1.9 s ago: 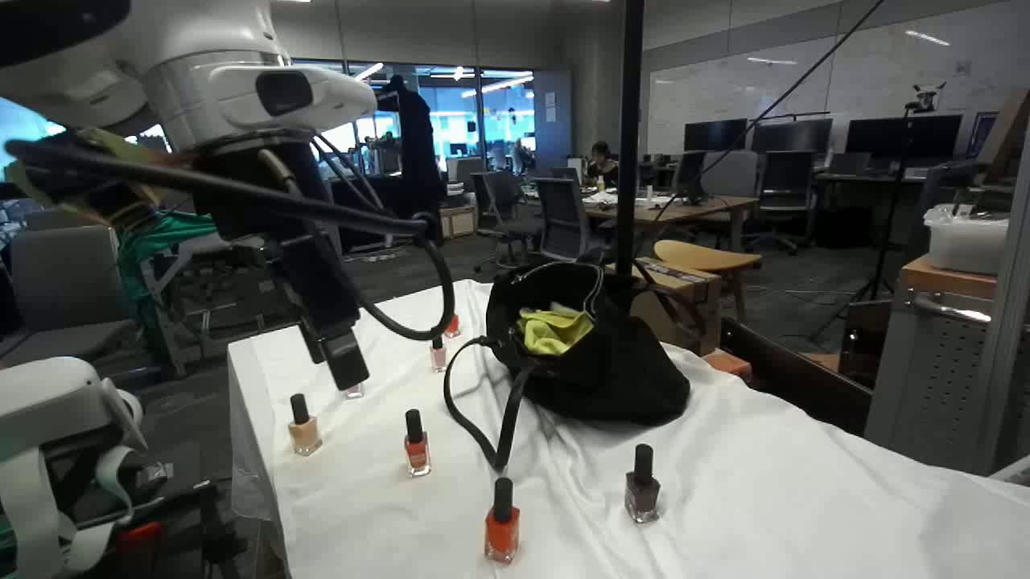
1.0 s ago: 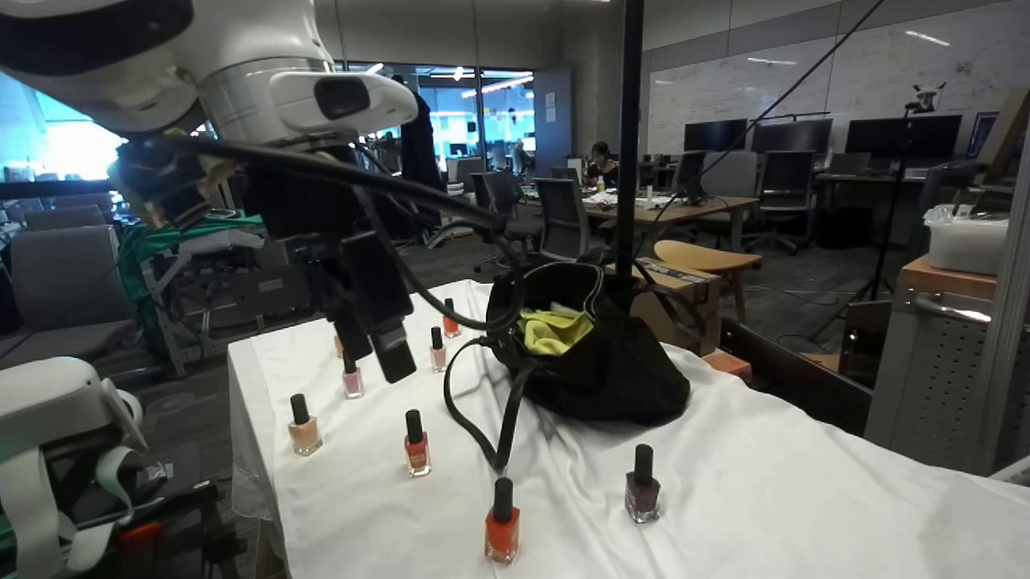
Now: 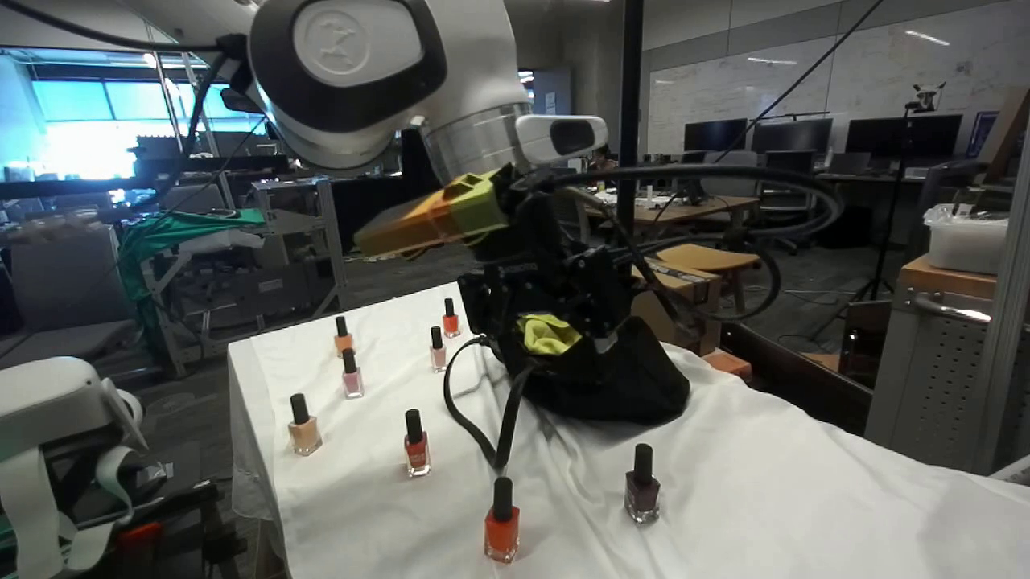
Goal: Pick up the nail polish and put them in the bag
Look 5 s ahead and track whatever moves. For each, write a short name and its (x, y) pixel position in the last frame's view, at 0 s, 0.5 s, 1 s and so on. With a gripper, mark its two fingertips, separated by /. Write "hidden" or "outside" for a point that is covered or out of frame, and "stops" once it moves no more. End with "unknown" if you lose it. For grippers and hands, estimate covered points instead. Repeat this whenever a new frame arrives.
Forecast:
gripper: (602, 376)/(520, 374) (655, 391)/(572, 381) (667, 425)/(588, 403) (678, 453)/(605, 422) (696, 487)/(626, 447) (688, 501)/(623, 456) (687, 509)/(624, 461) (692, 525)/(629, 473) stops

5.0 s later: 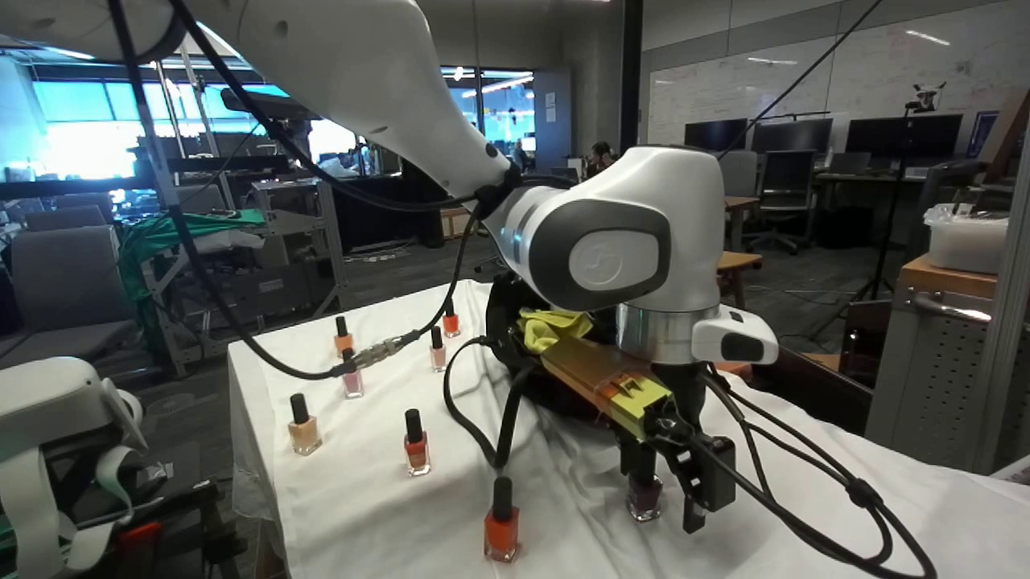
dark purple nail polish bottle: (642, 486) (647, 492) (648, 489) (649, 486) (655, 447) (626, 360) (582, 314) (567, 302) (563, 286) hidden hidden
gripper: (694, 529)/(632, 477) (674, 524)/(642, 495) (670, 520)/(643, 497) (674, 514)/(645, 495) (684, 473)/(652, 459) (664, 379)/(633, 374) (608, 324)/(582, 323) (593, 313)/(570, 313) (583, 284)/(561, 285) (558, 269)/(537, 272) (563, 274)/(533, 277)

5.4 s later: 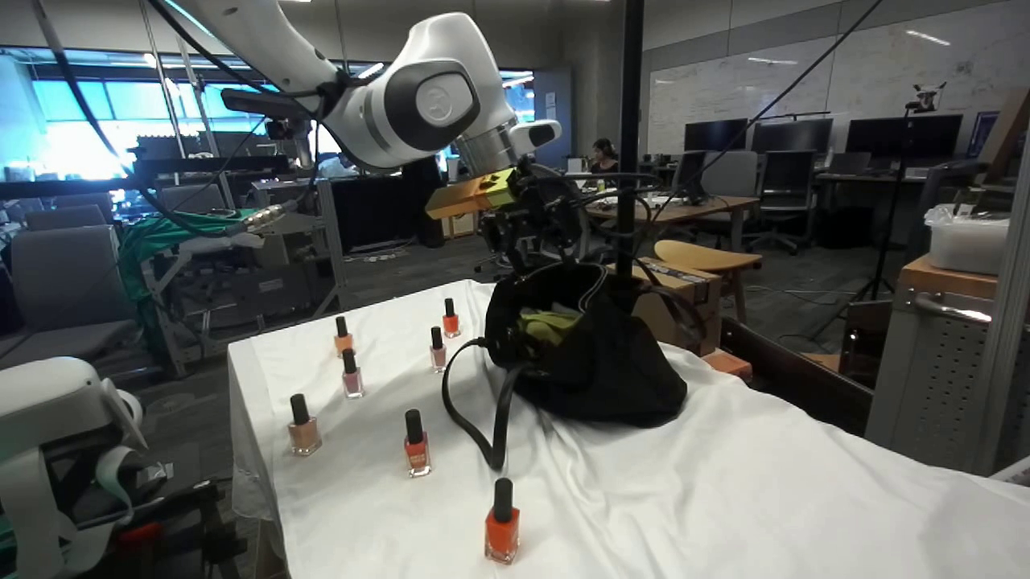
gripper: (571, 268)/(524, 273) (568, 264)/(513, 270) (536, 314)/(482, 310) (513, 403)/(461, 380) (517, 448)/(467, 417) (535, 462)/(500, 423) (555, 471)/(541, 427) (555, 494)/(558, 446) (540, 523)/(550, 468) (523, 560)/(538, 496) (520, 572)/(534, 504)

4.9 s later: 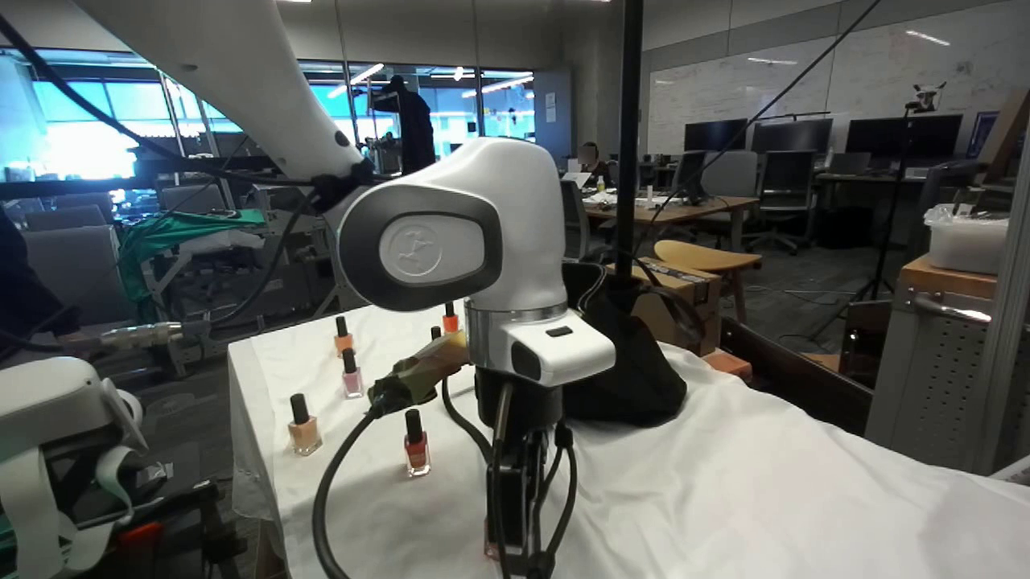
gripper: (520, 570)/(534, 504) (518, 577)/(533, 508) outside/(531, 516) outside/(525, 519) outside/(531, 512) (520, 565)/(533, 493) (501, 563)/(518, 491) (493, 557)/(510, 488) (487, 563)/(504, 493) stops

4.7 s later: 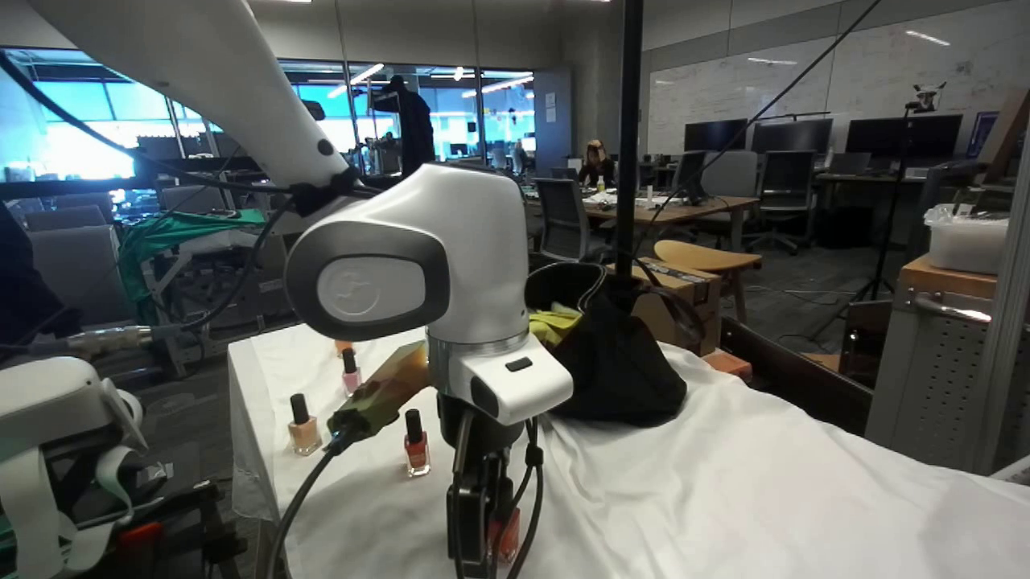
orange-red nail polish bottle: (502, 523) (502, 523) (502, 523) (502, 523) (502, 523) (502, 523) (503, 522) (507, 518) (522, 489) (544, 390) (548, 324)
gripper: (479, 573)/(496, 501) (490, 555)/(506, 484) (494, 554)/(510, 482) (494, 568)/(510, 493) (487, 577)/(502, 503) (487, 577)/(502, 503) (491, 571)/(500, 518) (496, 562)/(501, 529) (516, 533)/(517, 503) (548, 419)/(540, 401) (553, 336)/(539, 328)

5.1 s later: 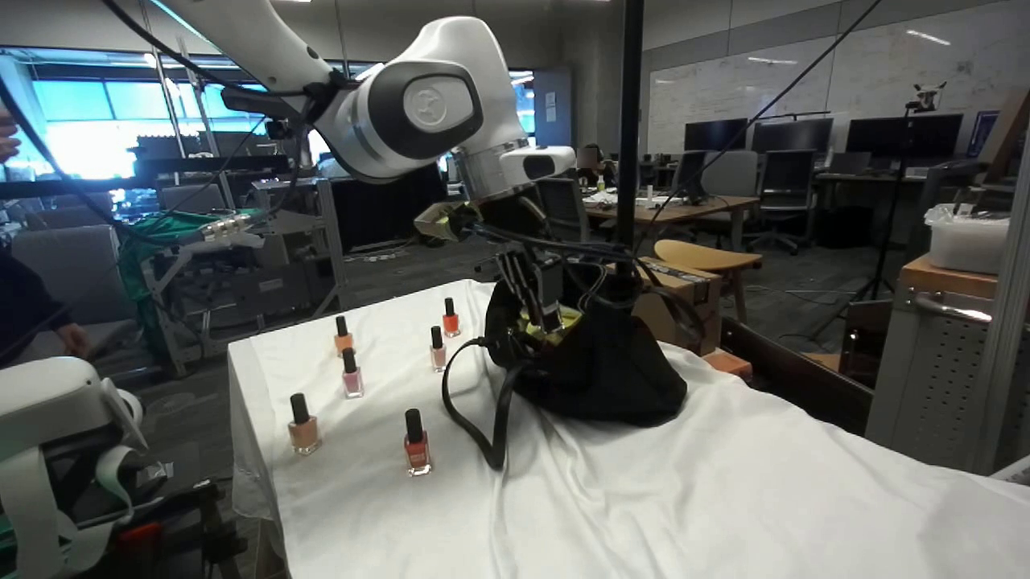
orange-red nail polish bottle: (549, 315) (552, 291) hidden hidden hidden hidden hidden hidden hidden hidden hidden
gripper: (554, 329)/(540, 323) (570, 305)/(554, 303) (591, 304)/(557, 302) (587, 312)/(544, 308) (542, 331)/(500, 326) (484, 370)/(446, 358) (450, 410)/(412, 394) (442, 425)/(405, 406) (438, 425)/(402, 406) (432, 425)/(396, 405) (425, 444)/(388, 421)

